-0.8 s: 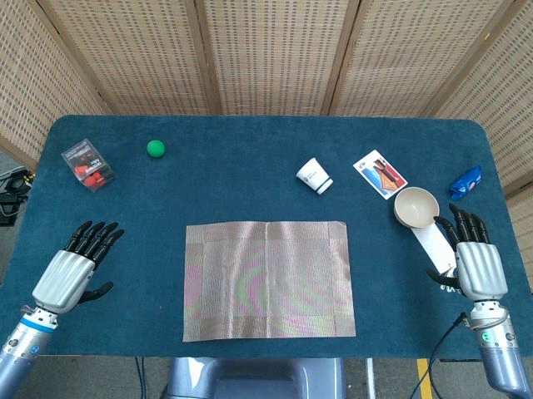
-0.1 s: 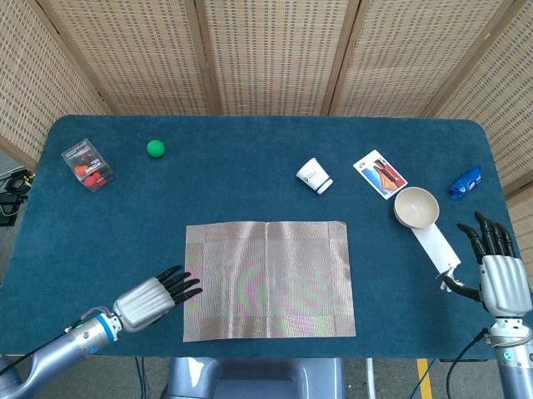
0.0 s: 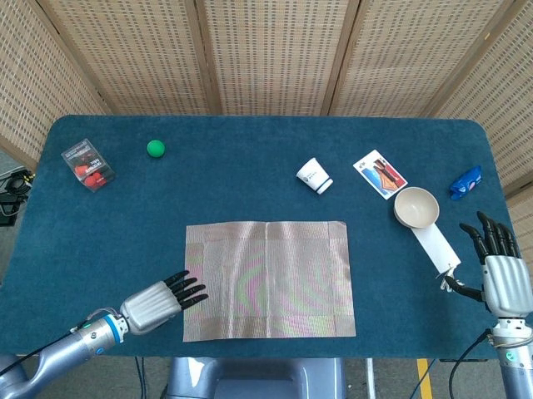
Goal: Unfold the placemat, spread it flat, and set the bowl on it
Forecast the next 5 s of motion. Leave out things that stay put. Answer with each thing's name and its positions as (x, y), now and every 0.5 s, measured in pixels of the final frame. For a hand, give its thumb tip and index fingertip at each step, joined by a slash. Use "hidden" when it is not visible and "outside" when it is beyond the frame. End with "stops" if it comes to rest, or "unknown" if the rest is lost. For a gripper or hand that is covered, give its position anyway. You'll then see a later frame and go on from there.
left robot hand: (182, 308)/(208, 296) (195, 322)/(221, 311) (203, 330)/(229, 320) (186, 311)/(211, 288) (134, 275)/(150, 229) (105, 261)/(112, 212) (102, 257)/(107, 207) stops
right robot hand: (446, 278)/(460, 224) (449, 277)/(464, 224) (450, 277)/(465, 224) (447, 276)/(460, 225) (440, 263)/(448, 221) (440, 241)/(445, 208) (431, 235)/(438, 211) (425, 235)/(432, 215) (419, 233)/(426, 219) (415, 231)/(421, 222) (413, 229)/(420, 223)

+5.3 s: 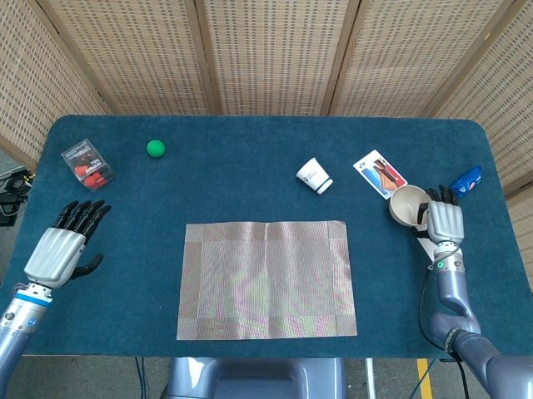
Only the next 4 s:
cream bowl: (411, 206) (401, 206) (363, 222) (311, 248) (289, 265) (286, 266) (295, 269) stops
left robot hand: (102, 255)/(111, 206) (102, 256)/(111, 207) (102, 257)/(110, 207) (100, 258)/(109, 208) (92, 252)/(97, 201) (92, 253)/(97, 202) (92, 253)/(98, 203) (92, 261)/(97, 208) (89, 270)/(92, 213)
right robot hand: (412, 229)/(419, 224) (404, 230)/(410, 224) (371, 246)/(376, 239) (324, 270)/(327, 263) (301, 288)/(305, 280) (300, 289)/(297, 274) (330, 281)/(323, 253) (390, 271)/(390, 228) (436, 273)/(446, 217)

